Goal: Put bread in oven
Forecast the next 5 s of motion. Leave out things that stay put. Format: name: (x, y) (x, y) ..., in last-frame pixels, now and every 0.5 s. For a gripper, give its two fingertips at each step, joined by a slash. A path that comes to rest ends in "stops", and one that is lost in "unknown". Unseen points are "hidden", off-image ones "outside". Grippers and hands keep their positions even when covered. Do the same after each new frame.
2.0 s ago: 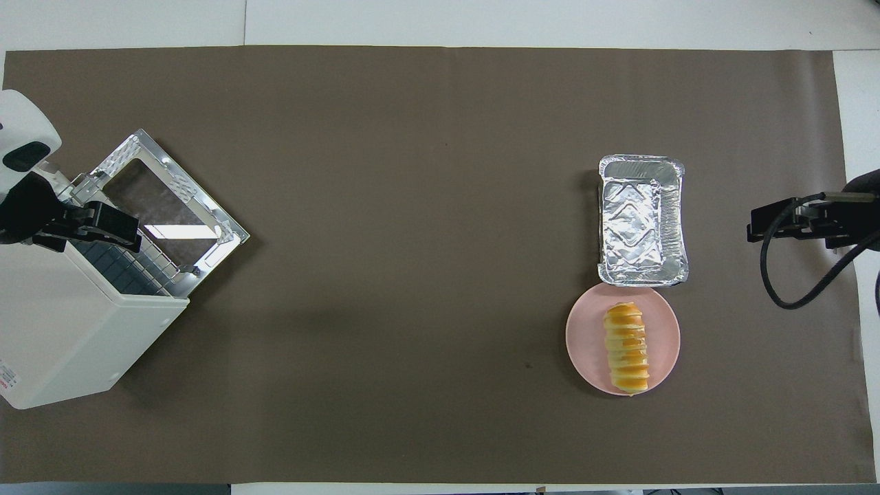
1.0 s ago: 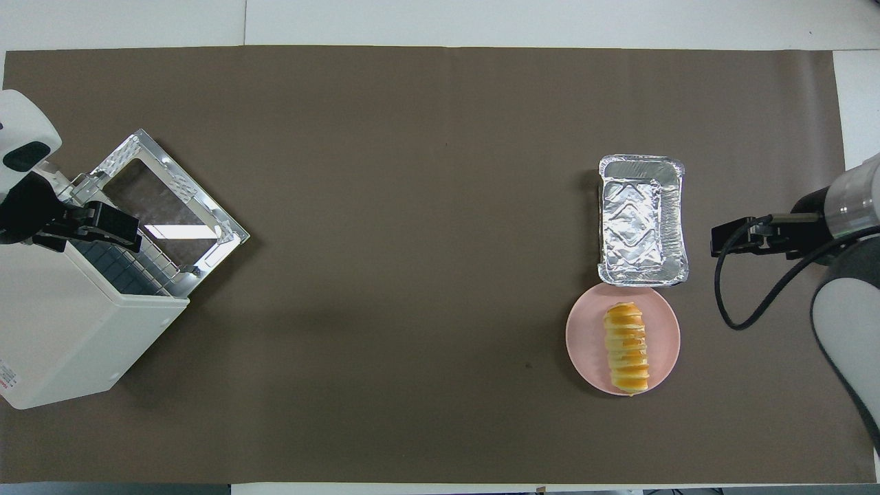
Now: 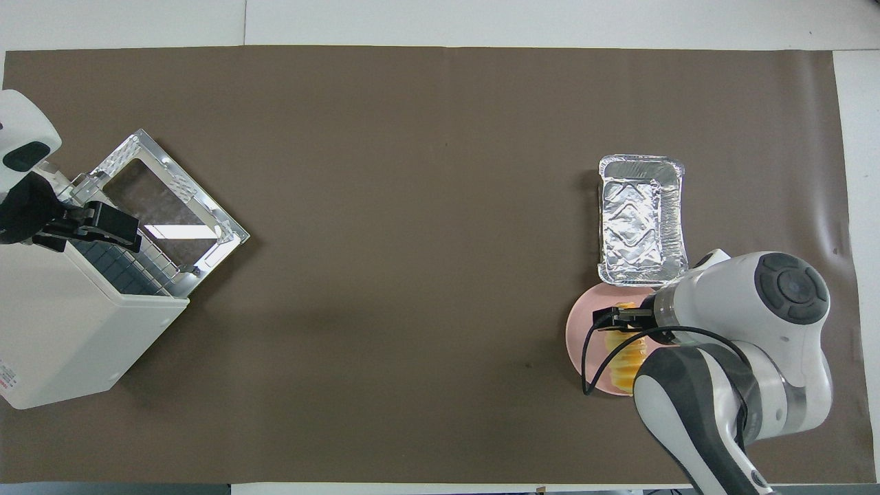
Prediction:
golden ridged bread roll: (627, 348) (628, 348) (631, 348) (638, 331) (653, 257) (641, 212) (622, 219) (622, 221) (622, 221) (623, 221) (626, 212)
robot's right gripper: (654, 325)/(602, 323) (650, 345)/(605, 342) (634, 344)/(625, 343) (637, 336)/(632, 336) (658, 248)/(652, 247) (643, 210)/(639, 209) (624, 218)/(619, 217) (647, 218)/(616, 216) (703, 224)/(655, 221) (688, 237)/(656, 236) (675, 234)/(674, 234)

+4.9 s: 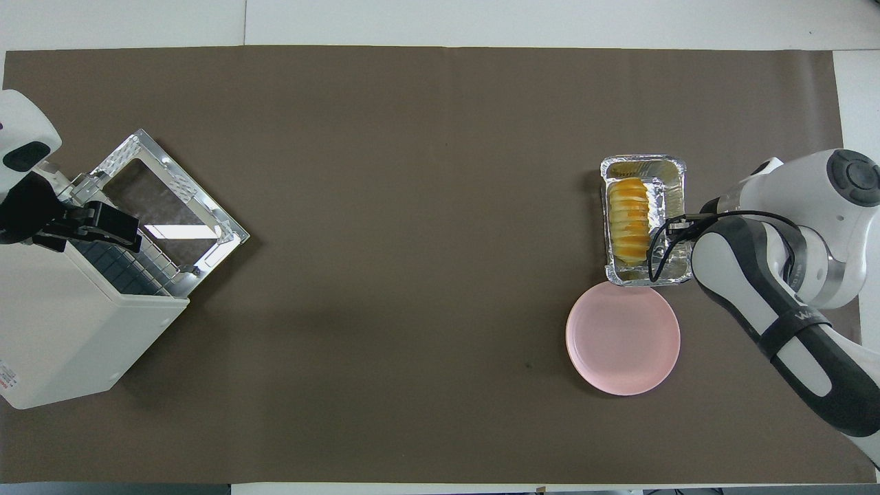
golden ridged bread roll: (628, 220) (621, 194) (522, 184) (442, 180) (429, 185) stops
aluminium foil tray: (646, 220) (637, 194) (534, 183) (449, 180) (437, 185) stops
robot's right gripper: (677, 236)/(671, 236) (670, 209)/(669, 209) (571, 186)/(570, 186) (483, 200)/(482, 200) (477, 206)/(464, 204) (546, 181)/(493, 174) (760, 194)/(692, 192) (849, 225)/(775, 223) (862, 230)/(788, 227) stops

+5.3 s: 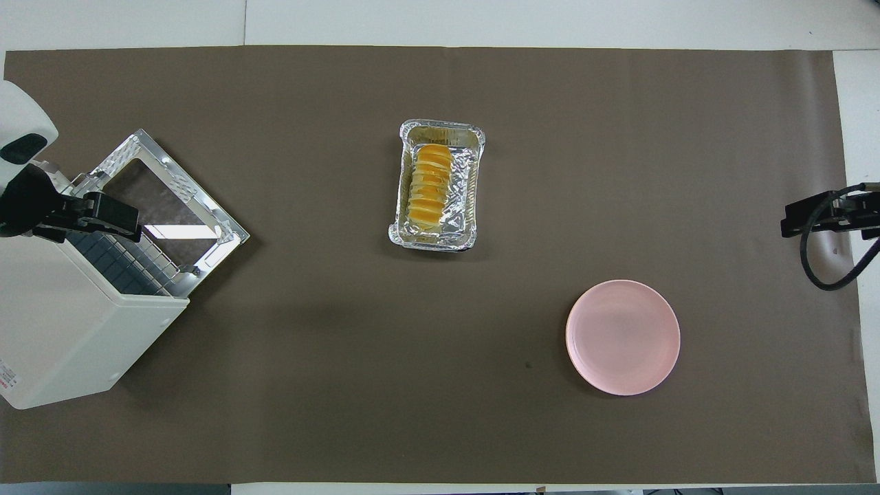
golden ridged bread roll: (429, 186) (429, 186) (429, 186) (429, 186) (429, 186) (429, 186) (429, 186) (429, 186) (429, 186) (422, 184) (396, 179)
aluminium foil tray: (437, 186) (437, 186) (437, 186) (437, 186) (437, 186) (437, 186) (437, 186) (437, 186) (437, 186) (430, 184) (402, 176)
robot's left gripper: (131, 232)/(59, 233) (132, 232)/(60, 233) (131, 228)/(59, 229) (248, 173)/(178, 173) (422, 163)/(363, 170) (489, 159)/(434, 167) (500, 174)/(451, 178) (500, 180)/(459, 183) (500, 193)/(462, 195) (481, 203)/(474, 203) (440, 187)/(440, 187)

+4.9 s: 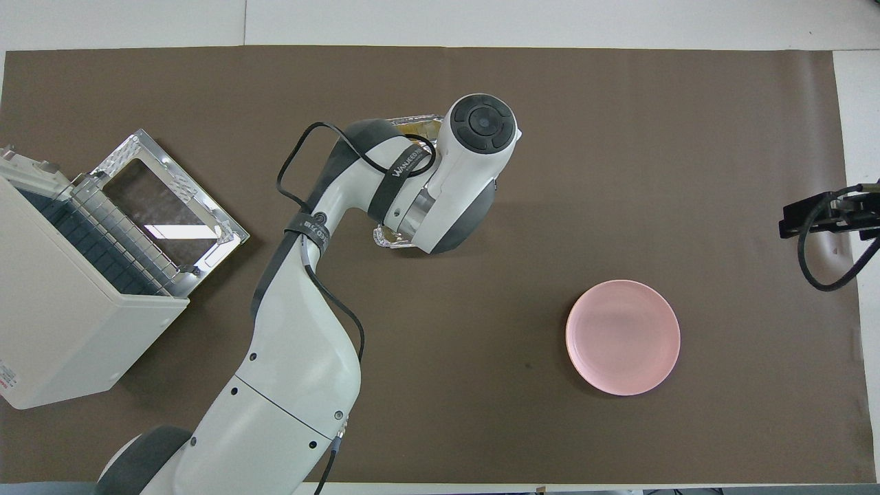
golden ridged bread roll: (413, 183) (307, 160) (189, 169) (126, 191) (105, 219) (88, 227) (83, 238) stops
aluminium foil tray: (419, 182) (313, 153) (191, 160) (124, 182) (105, 210) (89, 217) (83, 226) stops
robot's left gripper: (451, 194)/(450, 194) (357, 151)/(356, 151) (239, 144)/(238, 144) (165, 162)/(164, 163) (150, 184)/(149, 185) (128, 196)/(127, 197) (116, 209)/(115, 210) (127, 217)/(126, 218) (125, 220)/(124, 220) (127, 222)/(119, 227) (143, 198)/(87, 222)

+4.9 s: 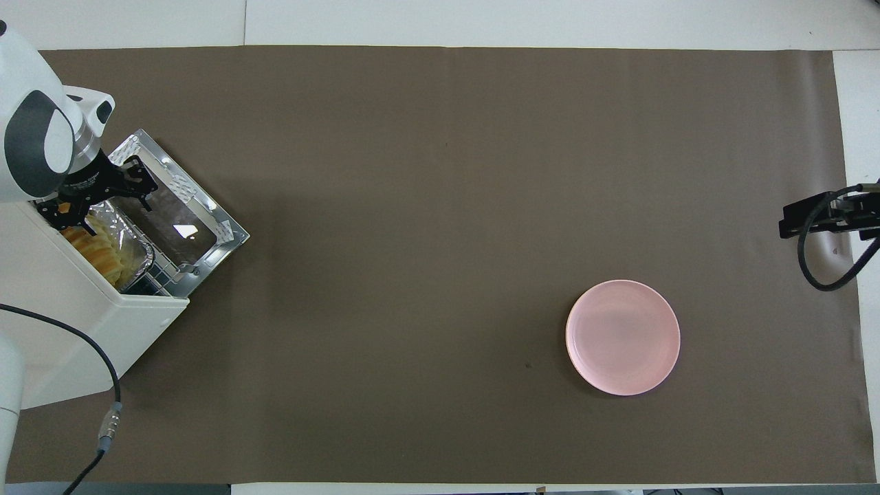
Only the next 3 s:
robot's left gripper: (142, 206)/(91, 228) (128, 175)/(64, 194) (69, 213)/outside (76, 268)/(1, 272) (82, 248)/(9, 247) (107, 246)/(34, 240) (112, 246)/(40, 240)

